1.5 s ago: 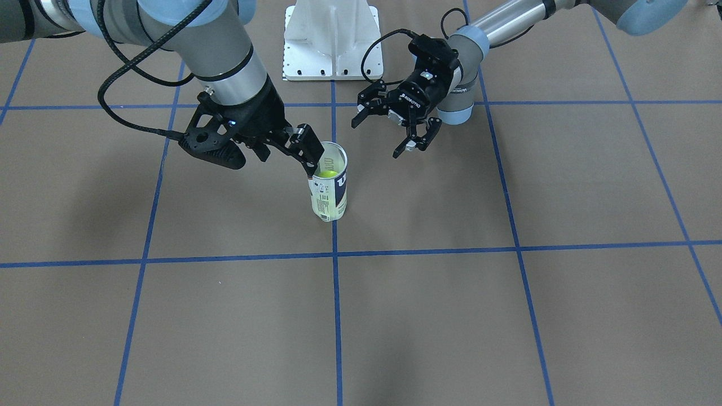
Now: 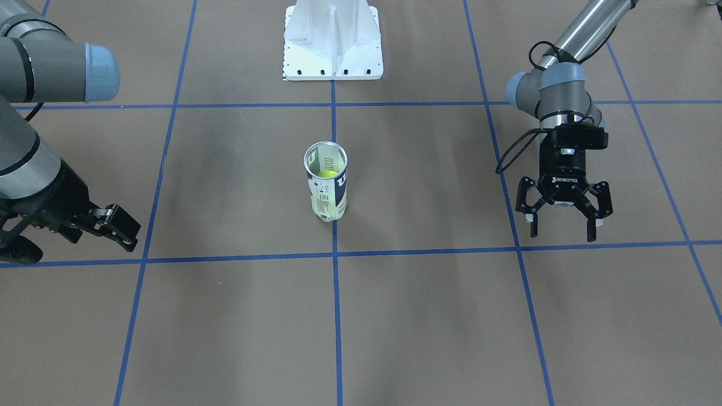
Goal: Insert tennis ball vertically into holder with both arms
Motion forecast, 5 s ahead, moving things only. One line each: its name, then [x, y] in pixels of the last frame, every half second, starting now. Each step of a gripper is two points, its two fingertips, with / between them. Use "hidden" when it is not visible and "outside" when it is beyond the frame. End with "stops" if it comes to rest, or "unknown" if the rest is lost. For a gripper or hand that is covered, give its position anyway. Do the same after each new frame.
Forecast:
robot's left gripper: [590, 242]/[537, 238] [656, 276]/[597, 277] [701, 264]/[644, 263] [712, 213]/[667, 212] [708, 179]/[670, 181] [707, 168]/[671, 170] outside/[692, 165] outside/[705, 162] stops
robot's right gripper: [133, 247]/[81, 240] [83, 276]/[30, 269] [40, 279]/outside outside outside outside stops

